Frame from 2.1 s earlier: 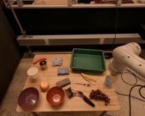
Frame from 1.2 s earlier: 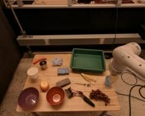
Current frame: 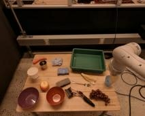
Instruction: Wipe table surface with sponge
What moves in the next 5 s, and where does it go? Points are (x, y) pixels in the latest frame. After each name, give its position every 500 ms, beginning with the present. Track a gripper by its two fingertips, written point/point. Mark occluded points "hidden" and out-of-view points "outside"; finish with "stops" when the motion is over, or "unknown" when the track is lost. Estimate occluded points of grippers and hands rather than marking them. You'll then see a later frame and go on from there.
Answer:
robot's right gripper: (111, 82)/(107, 68) (111, 82)/(107, 68) (104, 79)/(100, 66) (87, 76)/(83, 63) (84, 76)/(79, 62) (83, 75)/(79, 62) (71, 68)/(68, 55) (65, 69)/(61, 58) (63, 71)/(59, 61) (61, 73)/(58, 63) (62, 74)/(59, 64)

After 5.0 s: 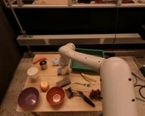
robot's right gripper: (62, 74)/(59, 64) (64, 74)/(62, 65) (65, 74)/(63, 65) (64, 72)/(62, 65) (62, 71)/(62, 70) (62, 69)/(62, 68) (63, 69)/(62, 65) (65, 73)/(61, 62) (66, 75)/(60, 64) (65, 76)/(59, 65) (64, 77)/(59, 66)

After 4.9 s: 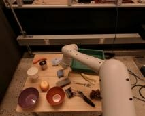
blue sponge: (63, 73) (63, 73) (63, 74) (62, 71) (61, 71) (60, 72) (60, 74) (60, 75) (61, 75) (62, 72) (61, 71)
robot's right gripper: (64, 76)/(59, 66) (63, 76)/(59, 69) (61, 73)/(60, 72) (59, 68)/(59, 68) (57, 70)/(57, 70) (57, 71)/(57, 71) (57, 72)/(56, 71) (57, 73)/(57, 72) (58, 73)/(58, 73) (60, 71)/(60, 70) (59, 68)/(59, 67)

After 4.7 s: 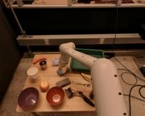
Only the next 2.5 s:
blue sponge: (63, 71) (60, 71) (57, 70) (55, 71) (55, 74) (56, 77)
robot's right gripper: (60, 69)/(60, 69) (57, 67)/(57, 67) (54, 67)/(53, 66) (52, 69)/(52, 69) (52, 72)/(52, 71) (53, 75)/(53, 74)

